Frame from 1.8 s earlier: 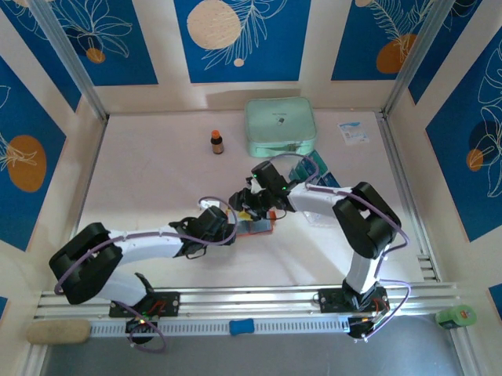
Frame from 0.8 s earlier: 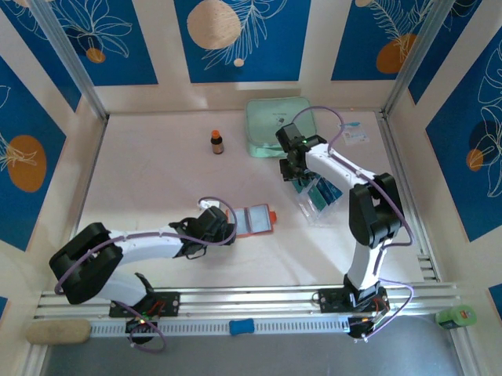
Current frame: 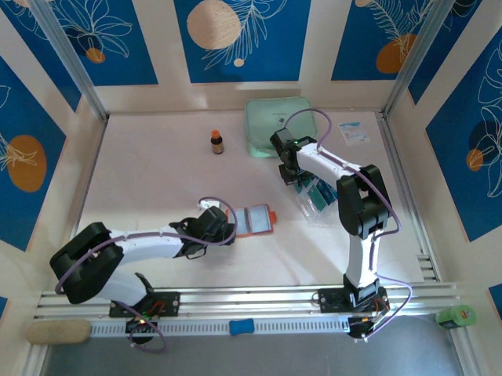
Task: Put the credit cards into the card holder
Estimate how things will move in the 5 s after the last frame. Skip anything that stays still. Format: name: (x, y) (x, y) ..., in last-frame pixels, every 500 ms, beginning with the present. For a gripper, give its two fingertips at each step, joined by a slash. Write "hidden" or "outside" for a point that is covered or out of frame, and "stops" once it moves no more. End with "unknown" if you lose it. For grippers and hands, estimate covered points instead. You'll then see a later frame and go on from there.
green credit card: (300, 181) (298, 183) (280, 174) (253, 200) (249, 205) (246, 210) (245, 211) (253, 211) (253, 209) (254, 206) (254, 205)
robot's right gripper: (298, 179)/(302, 177) (296, 178)/(297, 178) (281, 169)/(281, 169) (258, 199)/(259, 199) (250, 208)/(250, 208) (249, 210)/(249, 210) (252, 207)/(252, 207) (261, 208)/(261, 208) (260, 208)/(261, 208) stops

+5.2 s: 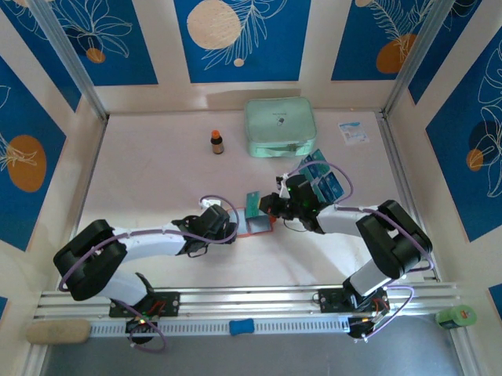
green credit card: (253, 204) (253, 208) (251, 211) (251, 215) (251, 219) stops
robot's right gripper: (260, 204)/(260, 204) (260, 208)/(260, 208) (259, 210)/(259, 211) (259, 214)/(259, 215) (260, 219)/(260, 219) (259, 221)/(260, 221) (257, 220)/(257, 220) (257, 220)/(257, 220) (258, 218)/(258, 218) stops

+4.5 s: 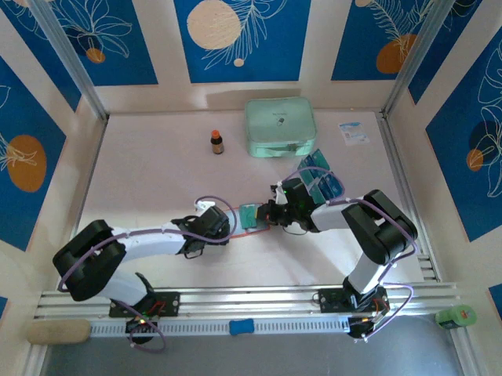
green credit card: (248, 217) (248, 218) (248, 219) (246, 220) (244, 220) (242, 221) stops
robot's right gripper: (256, 215)/(256, 215) (255, 217)/(255, 217) (256, 218)/(256, 218) (255, 218)/(255, 219) (251, 219)/(251, 219) (247, 217)/(247, 217) (245, 218)/(249, 219) (259, 205)/(270, 206) (272, 208)/(272, 209) (271, 215)/(275, 216) (267, 210)/(268, 210)

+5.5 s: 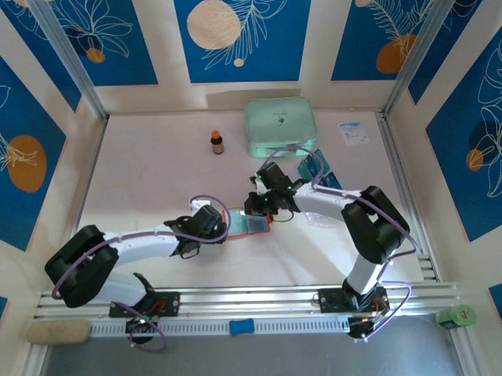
green credit card: (238, 222) (238, 223) (237, 224) (236, 225) (235, 225) (235, 226) (235, 228) stops
robot's left gripper: (192, 228)/(219, 228) (191, 228)/(218, 229) (191, 227)/(218, 228) (184, 221)/(211, 219) (184, 225)/(211, 225) stops
robot's right gripper: (247, 211)/(247, 211) (244, 214)/(245, 214) (239, 217)/(239, 217) (243, 211)/(243, 211) (244, 212)/(244, 212) (241, 214)/(241, 214) (237, 216)/(237, 216) (245, 200)/(248, 200) (257, 200)/(268, 200) (266, 207)/(266, 207) (271, 218)/(271, 218)

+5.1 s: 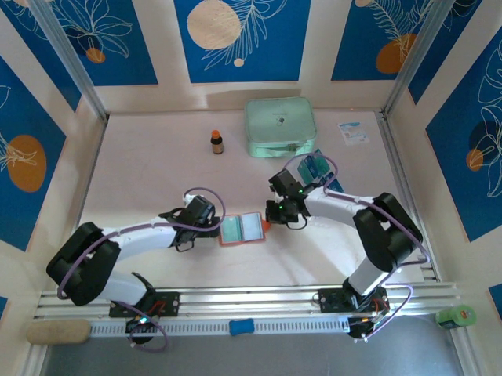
robot's right gripper: (270, 219)/(272, 219) (267, 216)/(271, 216) (246, 219)/(247, 219) (242, 223)/(242, 223) (236, 225)/(236, 225) (236, 223)/(236, 223) (237, 220)/(237, 220) (238, 223)/(239, 223) (237, 224)/(237, 224) (235, 225)/(235, 225) (236, 221)/(237, 221)

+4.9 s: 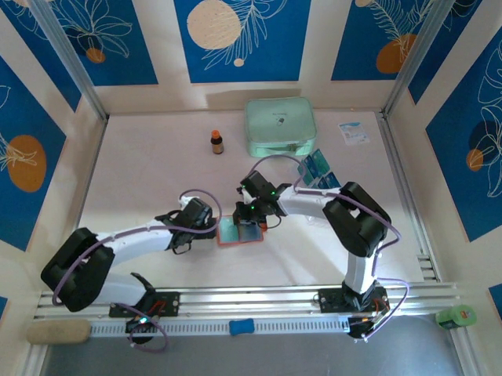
robot's left gripper: (181, 226)/(208, 225) (176, 224)/(204, 222) (191, 211)/(218, 209) (212, 215)/(239, 216) (214, 219)/(241, 220) (214, 222)/(240, 224) stops
robot's right gripper: (236, 222)/(237, 222) (241, 214)/(242, 214) (259, 209)/(260, 209) (258, 211)/(259, 211) (254, 216)/(254, 216) stops

